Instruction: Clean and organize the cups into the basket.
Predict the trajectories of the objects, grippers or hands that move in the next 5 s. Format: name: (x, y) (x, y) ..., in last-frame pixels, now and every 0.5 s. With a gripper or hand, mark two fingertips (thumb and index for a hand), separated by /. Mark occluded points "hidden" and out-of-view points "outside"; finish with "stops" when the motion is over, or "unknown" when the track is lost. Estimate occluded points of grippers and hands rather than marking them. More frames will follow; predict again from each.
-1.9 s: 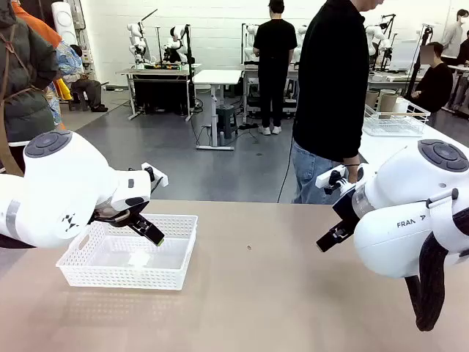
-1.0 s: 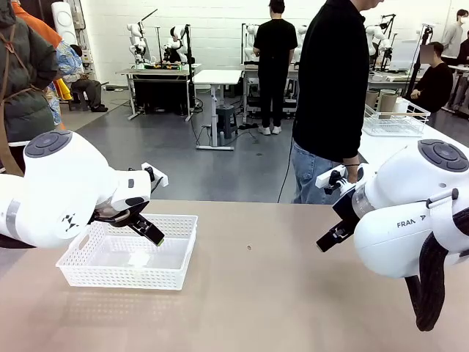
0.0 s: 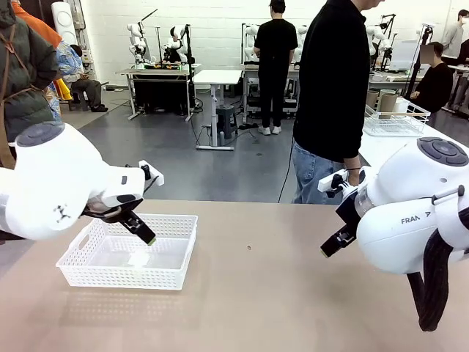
blue cloth: hidden hidden (428, 158) (428, 158) (430, 158) (424, 144) (406, 122) (397, 111) (394, 117) (398, 118) (404, 102)
hand on the right: (360, 189)/(354, 198) (364, 189)/(360, 199) (364, 188)/(361, 199) (392, 158)/(387, 167) (427, 161)/(433, 162) (435, 117)/(440, 116) (415, 88)/(425, 89) (405, 74)/(418, 77) (410, 86)/(418, 92) (405, 83)/(410, 89) (395, 73)/(400, 78)
hand on the left: outside outside outside outside outside outside outside (389, 76)/(401, 73) (396, 78)/(407, 76) (386, 81)/(395, 82) (377, 78)/(384, 81)
robot's left gripper: (153, 241)/(132, 223) (109, 240)/(95, 215) (108, 241)/(95, 216) (86, 224)/(90, 212) (5, 178)/(25, 197) outside outside stops
robot's right gripper: (350, 236)/(325, 252) (374, 255)/(349, 274) (375, 256)/(350, 275) (395, 246)/(385, 251) (465, 251)/outside outside outside outside stops

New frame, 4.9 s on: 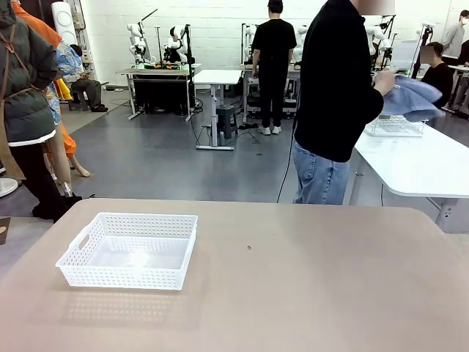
brown cup: hidden (378, 87) (385, 109) (395, 152) (374, 251) stops
blue cloth: (410, 98) (384, 115) (391, 127) (396, 134) (393, 139) (391, 139) (381, 131) (367, 117) (362, 113) (366, 112) (380, 111)
hand on the right: (392, 72)/(395, 76) (409, 79)/(419, 84) (409, 97)/(421, 103) (406, 131)/(418, 138) (388, 216)/(385, 228) (383, 215)/(384, 237) (403, 104)/(412, 111) (385, 90)/(392, 96) (380, 85)/(389, 91) (385, 84)/(391, 89) (394, 79)/(395, 84)
hand on the left: (377, 78)/(384, 81) outside outside (395, 105)/(403, 112) (394, 112)/(403, 121) (392, 110)/(402, 119) (384, 97)/(391, 100) (371, 85)/(378, 85) (367, 82)/(375, 81) (370, 84)/(378, 84) outside
robot's left gripper: outside outside outside outside outside outside outside (3, 167)/outside (33, 198)/(8, 179) (48, 200)/(21, 181) (47, 202)/(20, 183)
robot's right gripper: outside outside outside outside outside outside outside outside (457, 262)/(467, 281) stops

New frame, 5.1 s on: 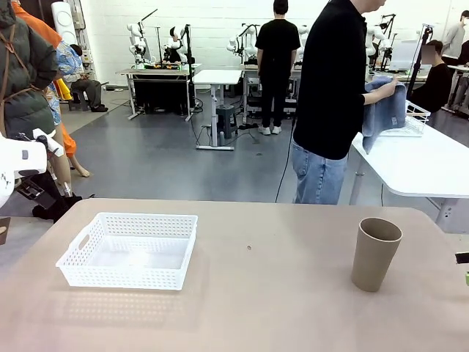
blue cloth: (383, 111) (401, 99) (403, 92) (398, 95) (396, 93) (398, 93) (397, 95) (396, 95) (397, 99) (397, 103) (400, 110)
hand on the right: (396, 78)/(396, 84) (394, 69)/(400, 74) (392, 68)/(399, 72) (388, 75)/(394, 78) (387, 74)/(393, 76) (388, 73)/(394, 74) (386, 74)/(393, 75) (385, 74)/(392, 76) (388, 75)/(394, 77) (393, 74)/(398, 78) (400, 77)/(405, 81)
hand on the left: outside (381, 76)/(388, 76) (381, 76)/(388, 75) (380, 76)/(388, 73) (378, 79)/(385, 76) (380, 77)/(388, 71) (379, 77)/(386, 72) (379, 76)/(386, 72) (383, 74)/(392, 67) (383, 78)/(391, 76) (385, 80)/(393, 77)
robot's left gripper: (46, 203)/(19, 184) (53, 193)/(30, 171) (75, 188)/(56, 164) (70, 199)/(49, 176) (65, 221)/(40, 210) (80, 219)/(54, 214) (82, 219)/(54, 214) (85, 220)/(58, 216) (85, 229)/(59, 224) (85, 232)/(60, 227) (85, 235)/(60, 229)
robot's right gripper: (458, 260)/(468, 279) (458, 260)/(468, 279) (458, 260)/(468, 279) (455, 259)/(465, 280) (423, 251)/(433, 278) (419, 252)/(429, 278) (419, 252)/(429, 278) (413, 247)/(423, 273) (396, 246)/(407, 270) (381, 255)/(395, 280) (375, 256)/(390, 281)

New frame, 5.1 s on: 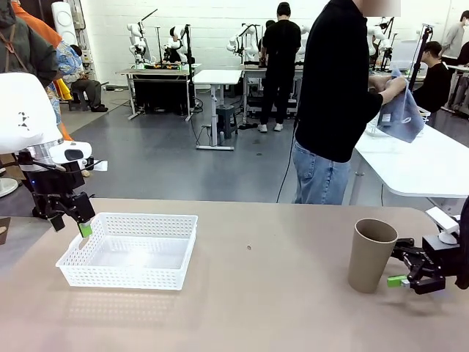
white plastic basket: (130, 252) (130, 252) (130, 252) (130, 252) (130, 252) (130, 252) (126, 252) (127, 253) (136, 248) (170, 247) (202, 251)
brown cup: (371, 255) (371, 255) (371, 255) (370, 254) (367, 254) (366, 252) (366, 252) (369, 249) (378, 244) (395, 208) (408, 169)
blue cloth: (401, 111) (402, 117) (396, 121) (399, 120) (399, 116) (394, 123) (397, 120) (395, 120) (400, 112) (409, 110) (400, 103)
hand on the right: (401, 78)/(406, 82) (402, 84)/(408, 90) (402, 84)/(408, 89) (401, 89)/(407, 92) (394, 85)/(398, 87) (397, 90)/(404, 92) (395, 89)/(401, 91) (396, 89)/(402, 92) (396, 82)/(402, 82) (406, 78)/(414, 80) (396, 77)/(401, 81)
hand on the left: (385, 80)/(394, 77) (387, 84)/(395, 81) (385, 85)/(394, 83) (383, 90)/(391, 89) (379, 87)/(387, 86) (377, 95)/(385, 95) (375, 92)/(384, 93) (377, 100)/(386, 101) (380, 109)/(390, 105) (382, 110)/(394, 103) outside
robot's left gripper: (84, 235)/(59, 229) (79, 236)/(54, 229) (90, 236)/(61, 230) (90, 242)/(61, 235) (90, 251)/(61, 245) (87, 252)/(65, 248) (80, 254)/(72, 252) (76, 253)/(74, 253) (84, 253)/(82, 253) (120, 247)/(118, 247) (150, 249)/(148, 248)
robot's right gripper: (373, 257)/(387, 282) (360, 258)/(373, 282) (354, 258)/(367, 282) (351, 256)/(364, 281) (349, 254)/(361, 278) (347, 262)/(350, 268) (347, 259)/(353, 272) (347, 255)/(356, 275) (356, 251)/(365, 272) (375, 204)/(381, 227) (383, 167)/(388, 190)

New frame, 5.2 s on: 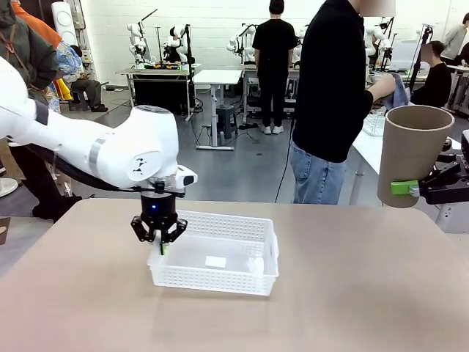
white plastic basket: (215, 253) (230, 253) (245, 253) stops
brown cup: (413, 154) (411, 156) (410, 158) (405, 160) (364, 178) (298, 217) (283, 236) (278, 237) (273, 240) (268, 244) (267, 249)
hand on the right: (392, 77)/(396, 82) (394, 77)/(399, 83) (396, 78)/(401, 84) (397, 79)/(401, 85) (397, 82)/(402, 86) (397, 83)/(402, 87) (398, 82)/(402, 87) (399, 81)/(404, 86) (400, 78)/(405, 83) stops
robot's left gripper: (162, 252)/(160, 252) (185, 257)/(182, 257) (191, 253)/(189, 252) stops
robot's right gripper: (386, 165)/(390, 187) (384, 168)/(388, 190) (384, 168)/(388, 190) (384, 168)/(388, 190) (355, 182)/(360, 207) (300, 224)/(303, 250) (285, 240)/(288, 264) (287, 241)/(291, 265) (285, 242)/(289, 266) (275, 248)/(276, 270) (278, 256)/(278, 277)

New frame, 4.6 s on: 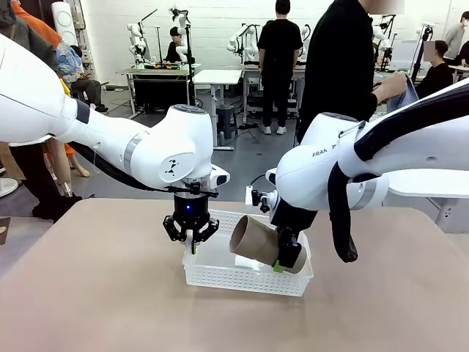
brown cup: (267, 244) (267, 250) (267, 259) stops
brown cup: hidden hidden hidden hidden hidden hidden (383, 92) (383, 101) (387, 140) (369, 228) (363, 248)
blue cloth: (402, 101) (400, 102) hidden hidden hidden (406, 114) (392, 121) (388, 122) (395, 123) (392, 130) (389, 128)
hand on the right: (401, 73)/(407, 79) (401, 75)/(406, 81) (404, 84)/(410, 89) (403, 84)/(410, 88) (403, 81)/(411, 85) (411, 77)/(419, 86) (418, 83)/(424, 94) (408, 91)/(415, 99) (396, 118)/(403, 137) (385, 198)/(371, 215) (398, 169)/(404, 181)
hand on the left: (380, 85)/(388, 84) (380, 85)/(388, 84) (381, 89)/(389, 90) (380, 90)/(388, 90) (379, 90)/(387, 90) (378, 89)/(386, 89) outside (380, 92)/(390, 92) (391, 100)/(401, 102) (392, 104)/(402, 109) (389, 103)/(398, 107)
robot's right gripper: (275, 249)/(276, 271) (277, 257)/(278, 278) (274, 258)/(275, 279) (274, 256)/(274, 280) (288, 222)/(288, 245) (372, 194)/(378, 217) (417, 208)/(431, 236) (439, 218)/(452, 245) stops

